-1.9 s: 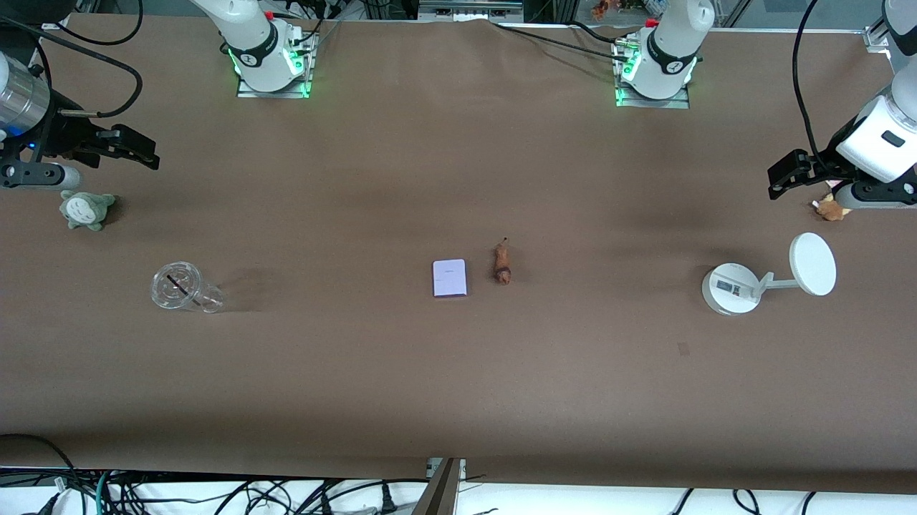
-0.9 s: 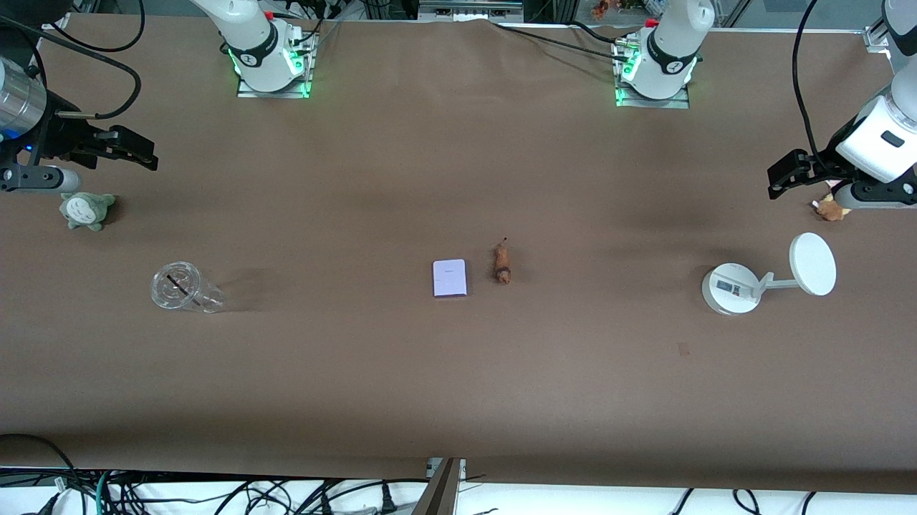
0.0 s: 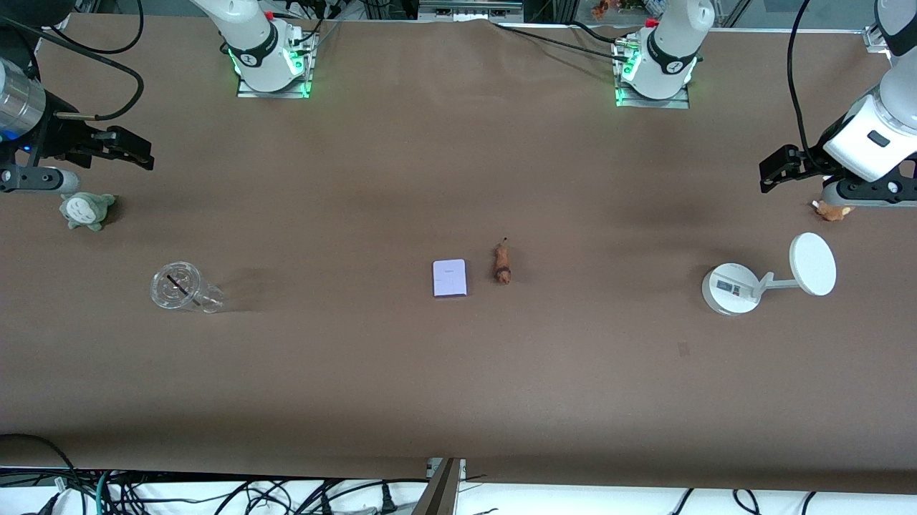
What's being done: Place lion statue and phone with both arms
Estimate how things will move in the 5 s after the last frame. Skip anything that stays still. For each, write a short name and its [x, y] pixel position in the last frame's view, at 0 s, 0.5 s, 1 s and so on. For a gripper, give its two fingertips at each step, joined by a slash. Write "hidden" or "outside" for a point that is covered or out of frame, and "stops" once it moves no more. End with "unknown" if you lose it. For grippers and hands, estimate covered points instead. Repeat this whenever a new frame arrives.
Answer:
brown lion statue: [502, 263] [502, 263] [502, 263] [502, 263] [502, 263] [502, 263] [502, 263] [508, 266] [533, 278] hidden hidden
robot's left gripper: [765, 187]/[822, 188] [764, 186]/[822, 187] [721, 180]/[773, 185] [617, 213]/[663, 224] [525, 244]/[567, 251] [491, 251]/[530, 256] [487, 263]/[523, 268] [491, 268]/[513, 271] [509, 283]/[524, 285] [545, 284]/[561, 284] [581, 280]/[597, 282]
robot's right gripper: [92, 163]/[149, 165] [100, 164]/[157, 166] [100, 164]/[157, 166] [100, 165]/[157, 166] [107, 170]/[163, 172] [108, 170]/[163, 172] [108, 171]/[163, 172] [108, 171]/[164, 172] [127, 170]/[184, 169] [218, 173]/[272, 175] [317, 214]/[367, 218]

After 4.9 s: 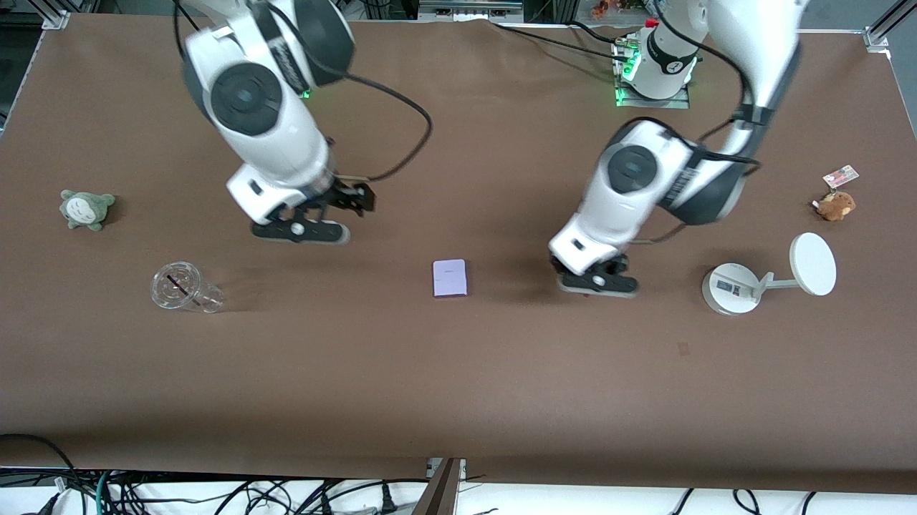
lavender folded phone: [450, 278] [450, 278] [450, 278] [450, 278] [450, 278] [450, 278] [450, 278] [449, 280] [380, 267] [292, 251] [230, 255]
robot's left gripper: [570, 277]/[587, 279] [665, 289]/[682, 292] [671, 289]/[686, 290] [661, 295]/[675, 297] [661, 293]/[698, 298] [691, 278]/[738, 285] [753, 264]/[810, 267] [790, 242]/[850, 240] [780, 201]/[840, 198] [778, 197]/[839, 194] [773, 190]/[833, 188]
robot's right gripper: [307, 208]/[358, 212] [367, 248]/[412, 252] [410, 265]/[450, 269] [424, 277]/[462, 279] [430, 283]/[467, 281] [431, 286]/[468, 283] [431, 286]/[467, 283] [434, 289]/[466, 287] [389, 275]/[426, 276] [254, 254]/[298, 250] [207, 268]/[247, 263]

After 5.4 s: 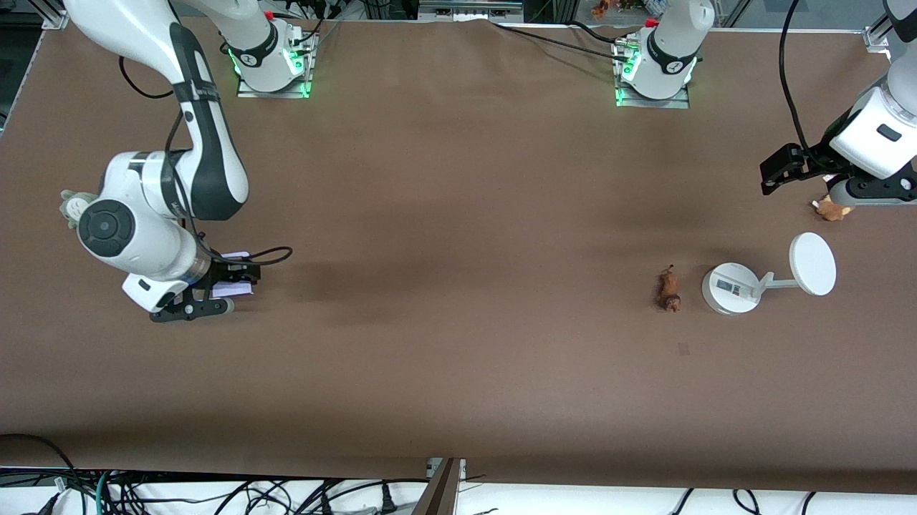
lavender folded phone: [232, 276] [251, 292] [260, 302] stops
robot's right gripper: [214, 285]/[251, 280] [235, 302]/[269, 298] [242, 312]/[275, 308] [247, 313]/[279, 309] [244, 313]/[282, 309] [245, 307]/[283, 303] [202, 255]/[245, 252] [159, 192]/[209, 195] [136, 179]/[189, 185] [133, 173]/[186, 179] [99, 163]/[153, 169]

